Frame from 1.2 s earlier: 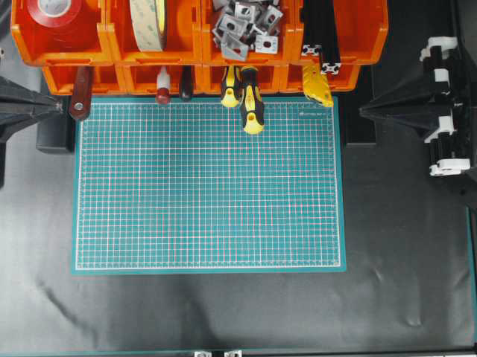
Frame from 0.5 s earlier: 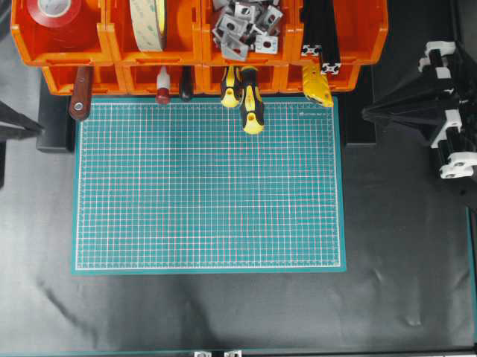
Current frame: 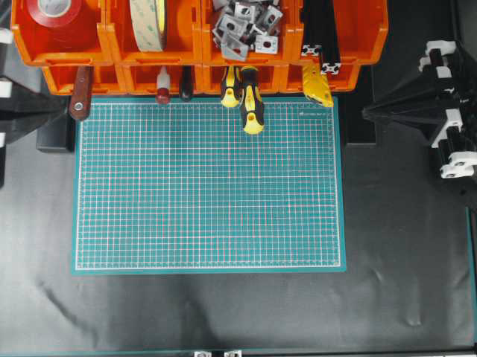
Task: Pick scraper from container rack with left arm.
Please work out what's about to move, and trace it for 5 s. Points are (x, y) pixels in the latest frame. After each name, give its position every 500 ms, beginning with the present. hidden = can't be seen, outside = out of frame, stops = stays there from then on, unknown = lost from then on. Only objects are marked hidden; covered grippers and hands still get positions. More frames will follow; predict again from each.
scraper with wooden handle: (86, 60) (86, 60) (86, 60) (86, 60) (86, 60) (88, 63) (91, 87) (120, 165) (197, 183) (232, 161) (229, 165)
robot's left gripper: (49, 107) (48, 132) (66, 142) (75, 119) (71, 105) (71, 105) (43, 123) (71, 219) (174, 219) (210, 191) (208, 191)
robot's right gripper: (385, 112) (382, 116) (385, 118) (386, 124) (386, 124) (386, 124) (385, 126) (393, 121) stops

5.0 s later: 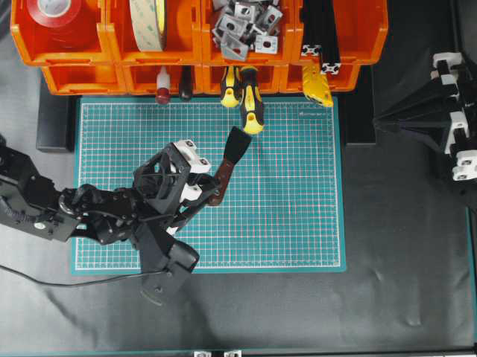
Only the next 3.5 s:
scraper with wooden handle: (230, 165) (213, 174) (209, 183) (212, 189) stops
robot's left gripper: (208, 191) (192, 189) (167, 216) (146, 209) (109, 198) (17, 150) outside outside
robot's right gripper: (394, 121) (394, 121) (395, 121) (395, 121) (401, 118) (406, 115) stops

